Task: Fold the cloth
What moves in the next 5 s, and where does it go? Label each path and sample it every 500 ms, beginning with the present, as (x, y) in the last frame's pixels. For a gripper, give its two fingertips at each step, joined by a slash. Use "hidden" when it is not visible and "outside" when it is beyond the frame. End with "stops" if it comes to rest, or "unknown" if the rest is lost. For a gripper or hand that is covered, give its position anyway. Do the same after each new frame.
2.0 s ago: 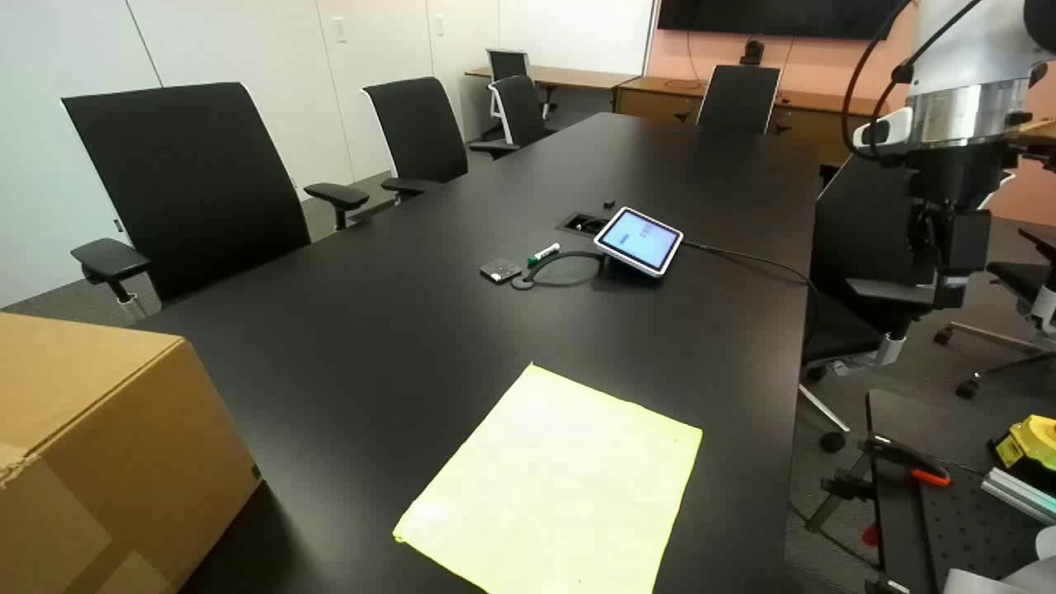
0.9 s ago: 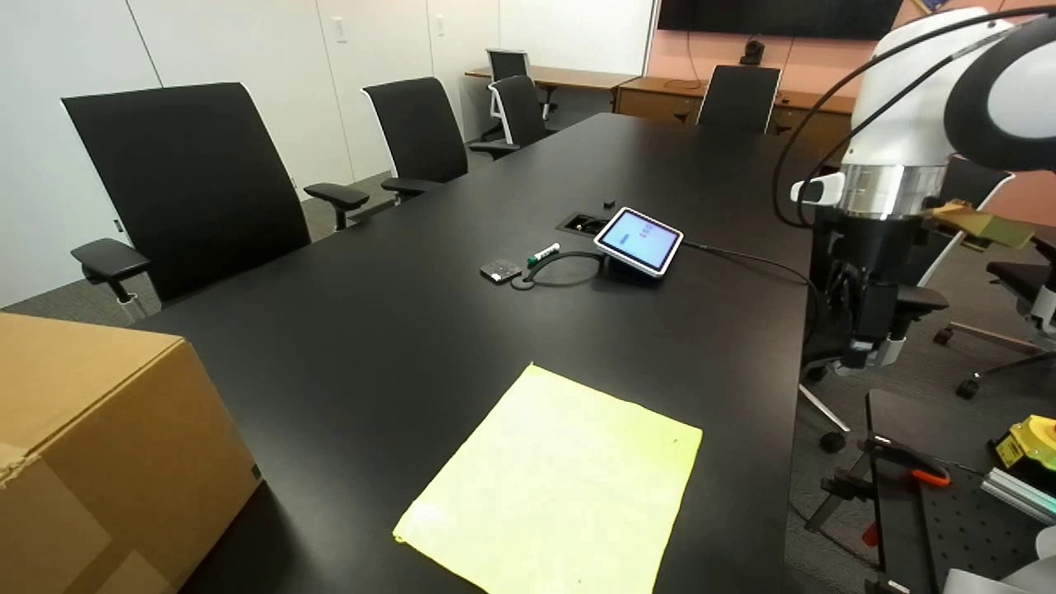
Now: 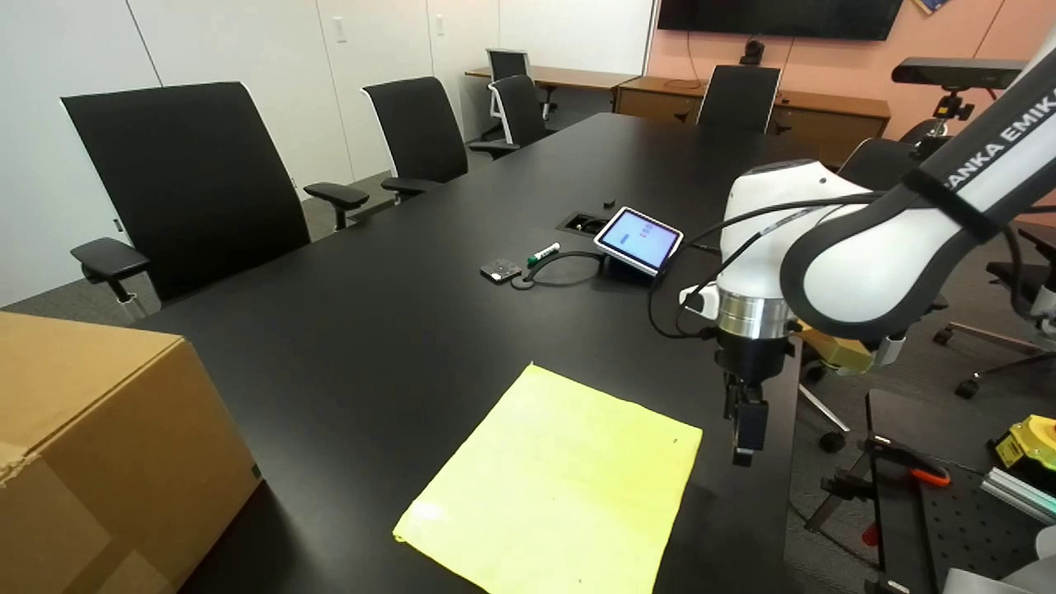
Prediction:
gripper: (732, 418)/(741, 461) (716, 441)/(721, 484) (698, 442)/(698, 486) (692, 428)/(689, 471) (694, 409)/(688, 449) (688, 410)/(680, 447) (685, 411)/(674, 446) (683, 418)/(675, 446) (682, 431)/(676, 449) (679, 445)/(678, 449) (668, 431)/(666, 435)

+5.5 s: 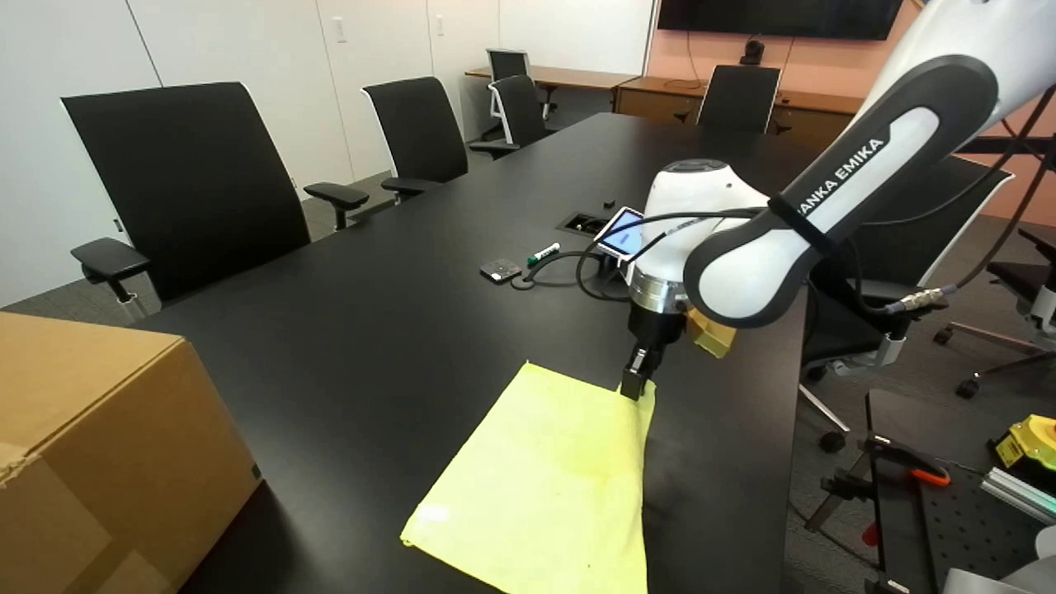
yellow cloth: (546, 485) (538, 486) (530, 486) (523, 487) stops
gripper: (639, 393)/(637, 397) (612, 368)/(610, 371) (577, 375)/(575, 378) (545, 372)/(542, 375) (531, 376)/(527, 379) (536, 365)/(518, 383) (561, 358)/(538, 388) (607, 401)/(590, 439) (631, 451)/(619, 500) (629, 480)/(619, 535) (615, 506)/(606, 569)

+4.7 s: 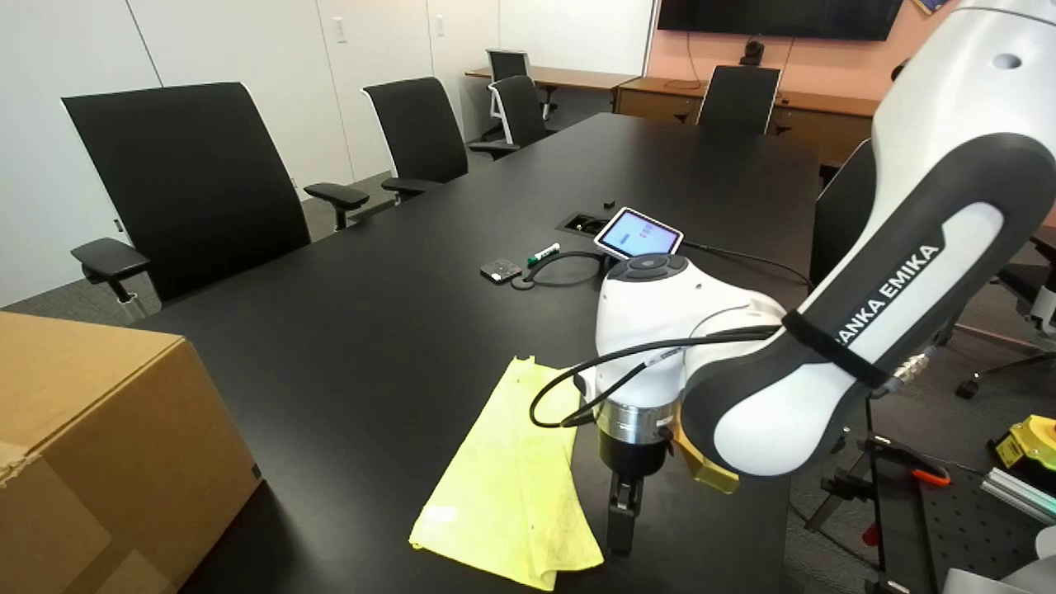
gripper: (628, 490)/(619, 548) (608, 511)/(599, 575) (601, 526)/(592, 592) (598, 535)/outside (593, 530)/outside (586, 531)/(580, 580) (578, 551)/(577, 562) (575, 548)/(574, 559) (557, 535)/(555, 544) (544, 510)/(543, 518) (522, 496)/(522, 505)

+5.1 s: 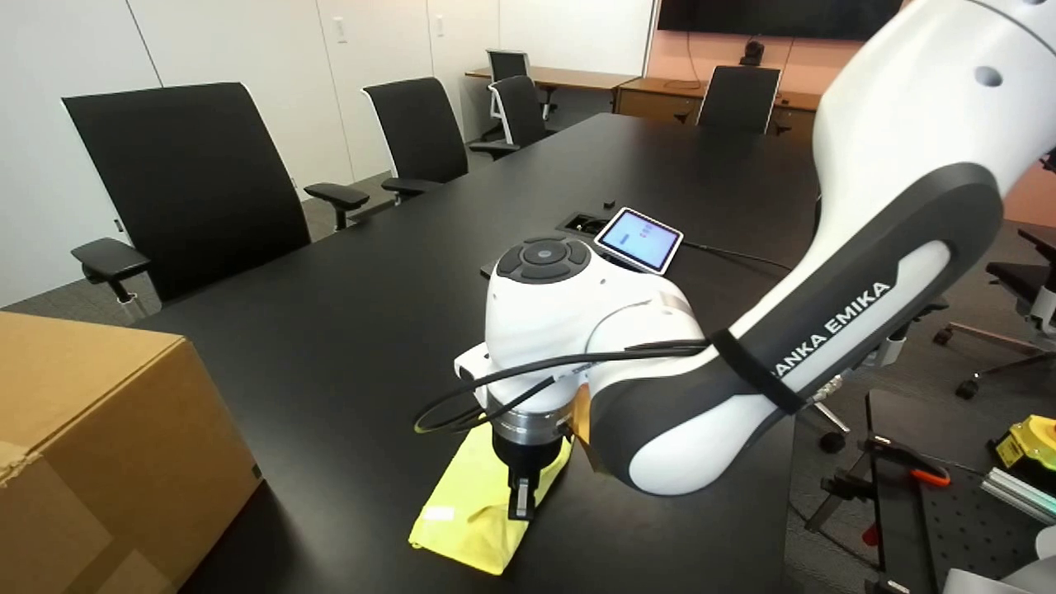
yellow cloth: (507, 467) (505, 465) (496, 471) (487, 478) (482, 480) (470, 477) (463, 477) stops
gripper: (520, 496)/(520, 505) (499, 503)/(500, 512) (456, 509)/(457, 518) (435, 531)/(435, 541) (423, 539)/(423, 549) (390, 517)/(389, 527) (386, 510)/(384, 520) (385, 485)/(378, 533) (412, 455)/(401, 519) (512, 429)/(509, 489) (644, 399)/(646, 455)

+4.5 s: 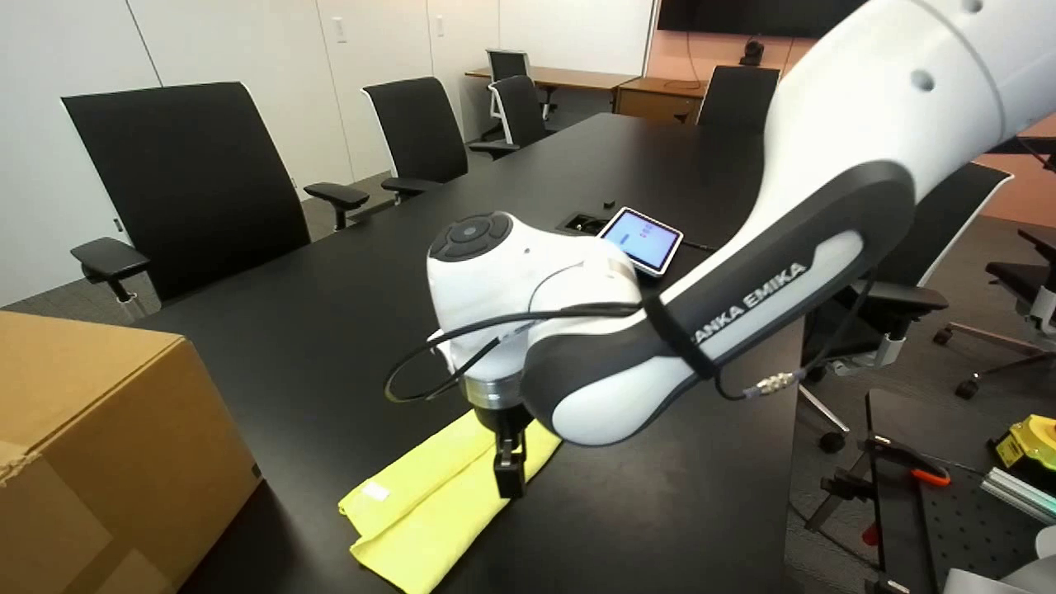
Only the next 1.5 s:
gripper: (521, 425)/(519, 485) (652, 400)/(654, 455) (766, 407)/(758, 448) (862, 378)/(865, 416)

